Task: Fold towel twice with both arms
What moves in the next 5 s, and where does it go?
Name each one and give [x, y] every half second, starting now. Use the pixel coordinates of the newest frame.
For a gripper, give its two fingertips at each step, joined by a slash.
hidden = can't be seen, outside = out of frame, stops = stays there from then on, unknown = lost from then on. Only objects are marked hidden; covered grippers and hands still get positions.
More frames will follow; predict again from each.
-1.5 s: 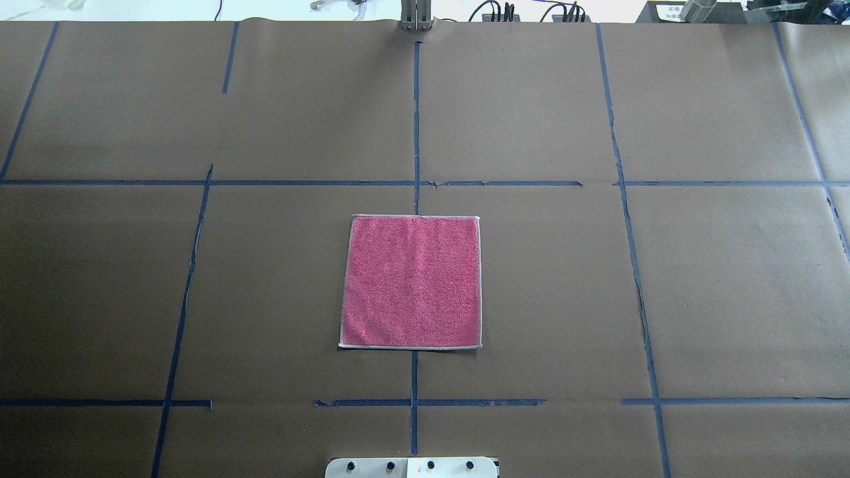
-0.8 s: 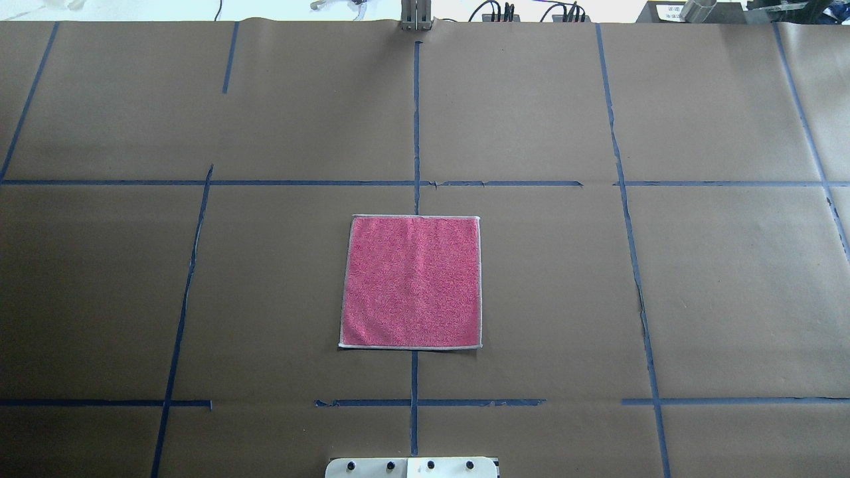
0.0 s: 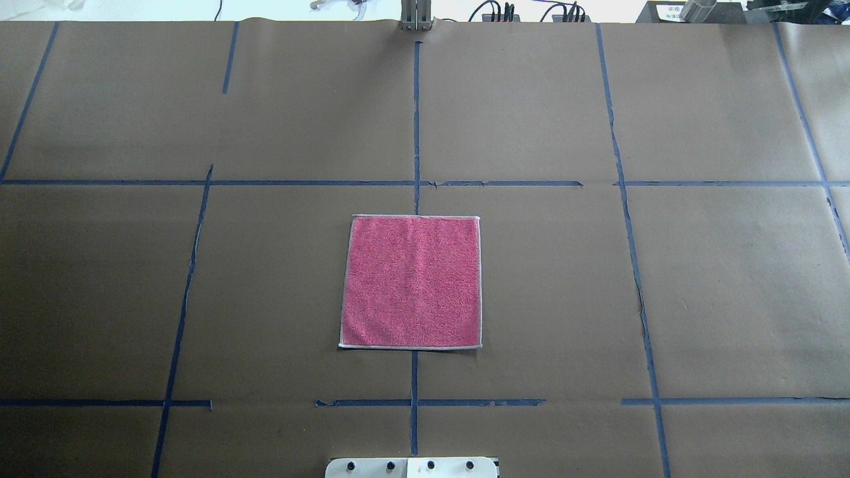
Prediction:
robot's left gripper: outside outside outside [27, 225]/[75, 219] [110, 229]/[161, 216] [202, 251]/[252, 232] [226, 263]/[276, 243] stops
robot's right gripper: outside [793, 213]/[840, 201] [674, 231]/[724, 228] [544, 278]/[597, 284] [471, 322]/[521, 335] [462, 324]/[504, 340] [457, 332]/[496, 351] [459, 339]/[492, 355] [462, 334]/[492, 349] stops

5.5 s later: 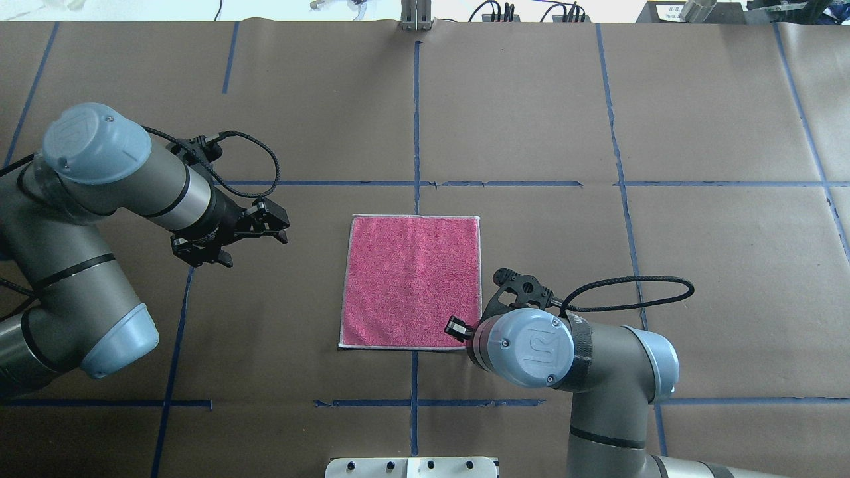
robot's left gripper: [233, 262]/[283, 240] [273, 280]/[319, 253] [307, 334]/[351, 304] [319, 353]/[363, 323] [325, 352]/[365, 325] [328, 352]/[366, 327] [337, 350]/[372, 327] [341, 349]/[369, 330] [339, 350]/[367, 331] [342, 350]/[365, 335] [351, 346]/[356, 342]

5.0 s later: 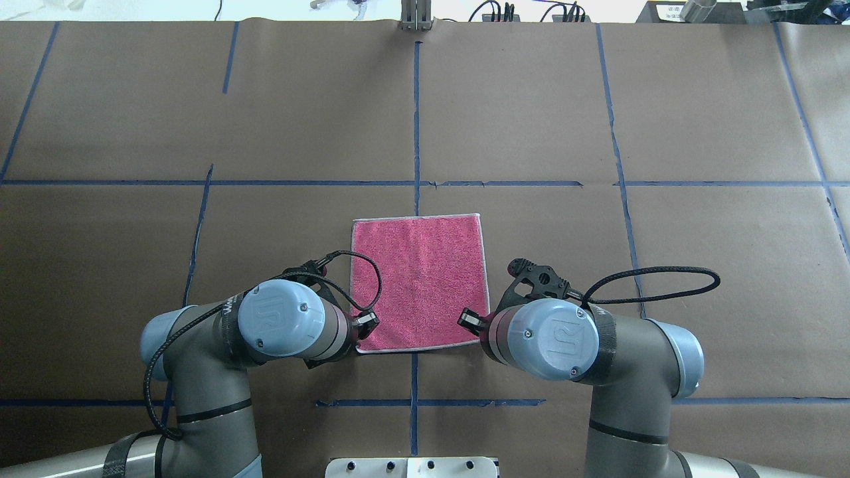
pink and grey towel: [418, 284] [420, 283] [424, 281] [422, 260] [420, 254] [421, 250] stops
robot's left gripper: [351, 346]/[356, 342] [358, 342]/[358, 342] [364, 334]/[365, 334] [356, 272]/[356, 272] [348, 246]/[349, 246] [354, 237]/[354, 237] [346, 219]/[354, 212] [338, 234]/[368, 203] [344, 262]/[368, 227] [350, 283]/[373, 248] [350, 289]/[373, 255]
robot's right gripper: [485, 335]/[486, 335] [486, 335]/[487, 335] [495, 327]/[496, 327] [490, 264]/[490, 265] [479, 225]/[479, 225] [477, 219]/[478, 219] [472, 210]/[479, 215] [466, 191]/[497, 216] [483, 175]/[525, 204] stops

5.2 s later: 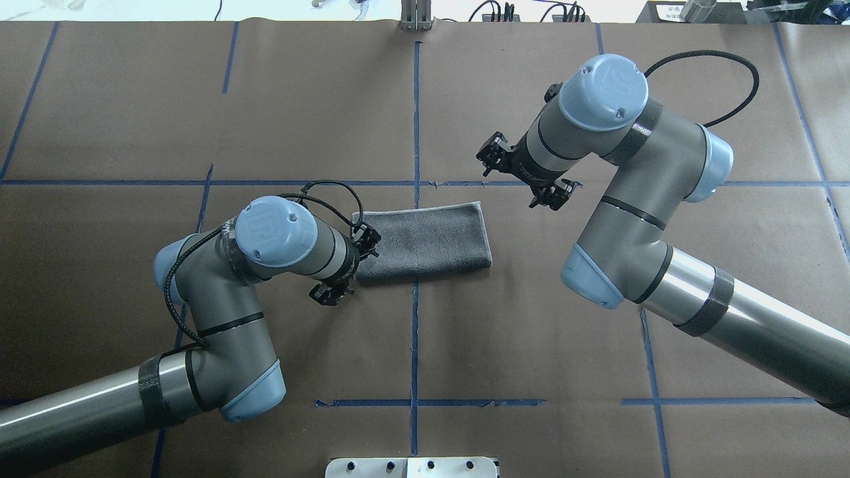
pink and grey towel: [420, 243] [420, 243] [424, 242] [422, 242] [426, 242] [441, 242] [455, 244] stops
robot's left gripper: [349, 289]/[371, 256] [348, 288]/[365, 263] [360, 277]/[360, 276] [349, 267]/[349, 266] [377, 233]/[377, 232] [437, 230]/[437, 230] [485, 250]/[487, 249] [465, 260]/[503, 237] [396, 232]/[443, 209] [268, 204]/[316, 200] [123, 166]/[169, 180]
robot's right gripper: [488, 174]/[530, 202] [488, 174]/[530, 202] [488, 174]/[530, 203] [497, 173]/[539, 202] [540, 154]/[583, 186] [561, 150]/[603, 182] [566, 154]/[608, 186] [569, 146]/[611, 179] [611, 135]/[657, 163] [681, 136]/[731, 153] [754, 153]/[804, 164]

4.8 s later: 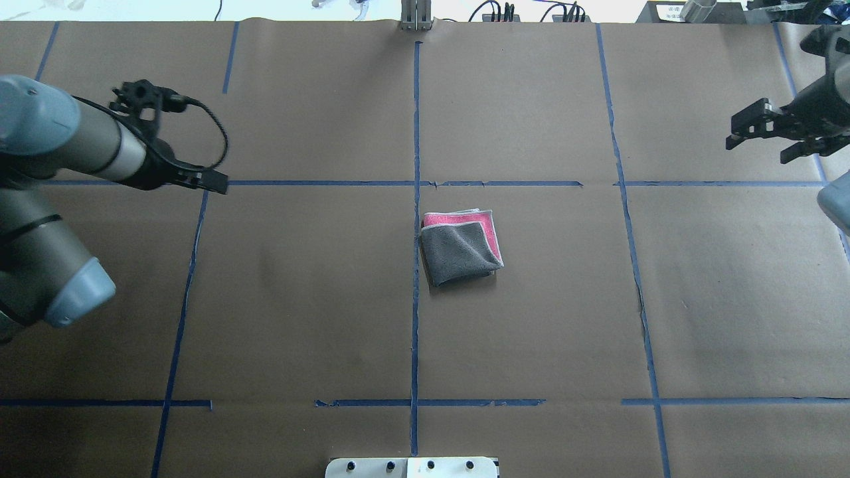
robot's left gripper: [176, 179]/[223, 188] [9, 154]/[52, 174] outside outside outside outside outside outside outside outside outside
robot's right gripper: [728, 147]/[778, 159] [814, 162]/outside outside outside outside outside outside outside outside outside outside

